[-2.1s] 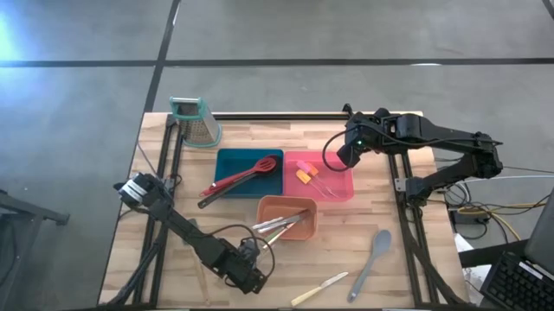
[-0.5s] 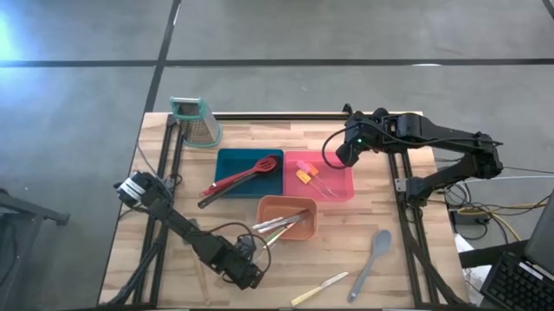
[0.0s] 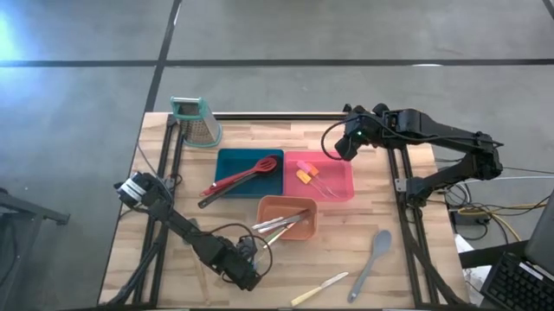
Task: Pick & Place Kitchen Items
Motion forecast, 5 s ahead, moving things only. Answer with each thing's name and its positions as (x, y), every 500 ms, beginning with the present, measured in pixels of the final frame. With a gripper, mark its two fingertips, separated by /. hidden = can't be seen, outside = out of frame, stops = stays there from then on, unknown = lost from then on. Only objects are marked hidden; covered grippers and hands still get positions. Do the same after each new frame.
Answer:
small blue spatula with clear handle: (262, 263) (266, 268) (265, 268) (265, 269) (265, 269) (265, 270) (265, 270) (265, 270) (265, 269) (265, 269) (265, 274)
robot's left gripper: (240, 264)/(243, 267) (246, 272)/(246, 272) (241, 268)/(241, 269) (243, 271)/(244, 272) (252, 273)/(258, 284) (252, 271)/(257, 281) (254, 269)/(256, 276) (251, 272)/(257, 284) (241, 269)/(248, 284) (241, 266)/(248, 280) (238, 258)/(242, 267)

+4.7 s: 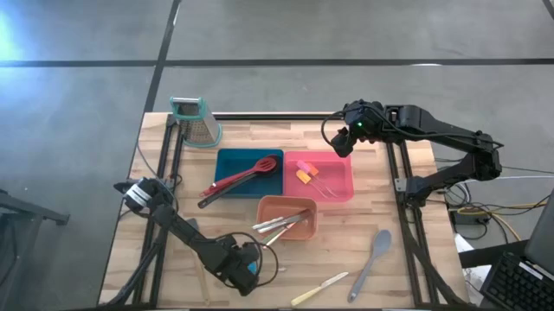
small blue spatula with clear handle: (265, 269) (266, 279) (265, 279) (260, 276) (262, 272) (262, 264) (266, 254) (280, 219) (294, 183) (302, 181) (310, 183)
robot's left gripper: (239, 259)/(246, 272) (244, 268)/(244, 268) (246, 270)/(246, 270) (241, 265)/(241, 265) (242, 263)/(242, 263) (244, 256)/(244, 256) (244, 255)/(244, 255) (252, 242)/(252, 242) (274, 183)/(274, 183) (293, 166)/(293, 166) (293, 170)/(293, 170)
robot's right gripper: (339, 131)/(347, 124) (338, 132)/(346, 125) (338, 132)/(346, 124) (338, 132)/(345, 124) (338, 131)/(345, 124) (338, 132)/(345, 124) (336, 136)/(344, 128) (339, 138)/(347, 130) (350, 136)/(357, 128) (362, 124)/(371, 118) (365, 121)/(374, 115)

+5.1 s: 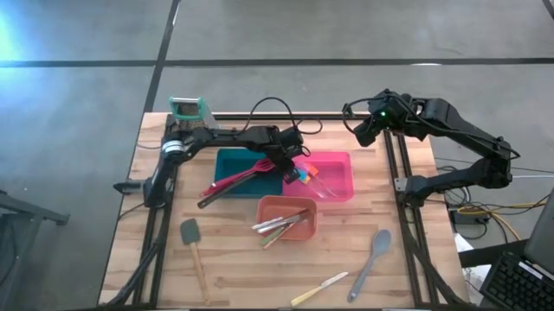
robot's left gripper: (292, 171)/(292, 171) (295, 166)/(297, 170) (294, 153)/(298, 160) (267, 151)/(270, 158) (223, 142)/(226, 149) (209, 150)/(212, 157) (215, 150)/(218, 155) (220, 153)/(223, 157) stops
robot's right gripper: (365, 121)/(374, 115) (365, 121)/(374, 115) (367, 124)/(376, 118) (353, 163)/(359, 155) (341, 208)/(350, 205) (308, 262)/(311, 253) (307, 275)/(305, 264) (309, 297)/(303, 287) (309, 301)/(303, 292) (308, 296)/(305, 288) (307, 293)/(306, 291)

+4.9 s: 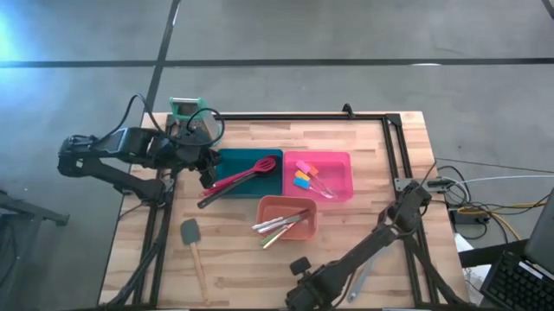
knife with cream handle: hidden hidden hidden (288, 224) (278, 218) (279, 220) (281, 222) (281, 221) (285, 229) (287, 233) (287, 233)
robot's left gripper: (221, 155)/(224, 159) (221, 155)/(224, 159) (221, 155)/(224, 159) (221, 156)/(224, 161) (221, 161)/(224, 165) (220, 163)/(222, 168) (217, 164)/(220, 169) (217, 168)/(220, 172) (217, 167)/(220, 172) (218, 164)/(220, 170) (220, 154)/(221, 160)
robot's right gripper: (308, 292)/(307, 290) (313, 278)/(312, 276) (317, 260)/(316, 258) (280, 227)/(279, 225) (266, 220)/(265, 218) (266, 226)/(265, 224) (269, 230)/(268, 229) (273, 228)/(272, 226) (277, 230)/(274, 220) (304, 242)/(306, 233) (331, 279)/(337, 274)

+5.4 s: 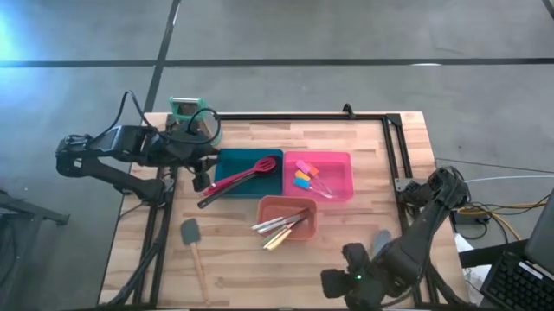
grey serving spoon: (370, 263) (370, 263) (370, 263) (370, 263) (370, 263) (370, 263) (370, 263) (371, 263) (373, 263) (372, 255) (362, 219)
robot's left gripper: (222, 153)/(224, 159) (224, 155)/(225, 161) (224, 155)/(225, 161) (223, 151)/(225, 157) (232, 140)/(235, 144) (233, 139)/(236, 143) (233, 138)/(236, 142) (235, 140)/(238, 144) (240, 143)/(244, 147) (243, 146)/(246, 149) (266, 163)/(268, 168)
robot's right gripper: (337, 285)/(345, 284) (340, 277)/(348, 276) (341, 277)/(348, 276) (366, 267)/(372, 266) (367, 261)/(366, 254) (365, 260)/(361, 255) (369, 266)/(364, 262) (374, 268)/(369, 264) (369, 257)/(367, 255) (377, 256)/(376, 255) (367, 243)/(367, 242)

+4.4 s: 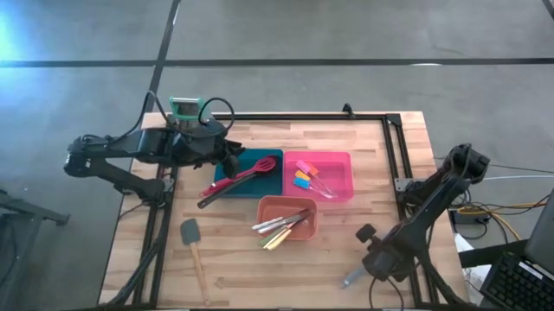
grey serving spoon: (374, 263) (364, 226) (354, 190) (353, 183) (355, 182) (352, 182) (348, 186) (348, 185) (349, 182) (349, 182) (330, 175)
robot's left gripper: (242, 144)/(245, 148) (258, 160)/(261, 165) (299, 173)/(301, 179) (321, 165)/(323, 172) (292, 151)/(294, 158) (298, 166)/(300, 178) (308, 174)/(310, 190) (307, 169)/(310, 184) (307, 176)/(309, 190) (308, 173)/(310, 185) (308, 183)/(309, 189)
robot's right gripper: (374, 258)/(373, 257) (372, 248)/(371, 247) (352, 208)/(352, 206) (354, 170)/(354, 168) (369, 180)/(369, 179) (360, 186)/(360, 184) (353, 186)/(353, 185) (350, 187)/(350, 185) stops

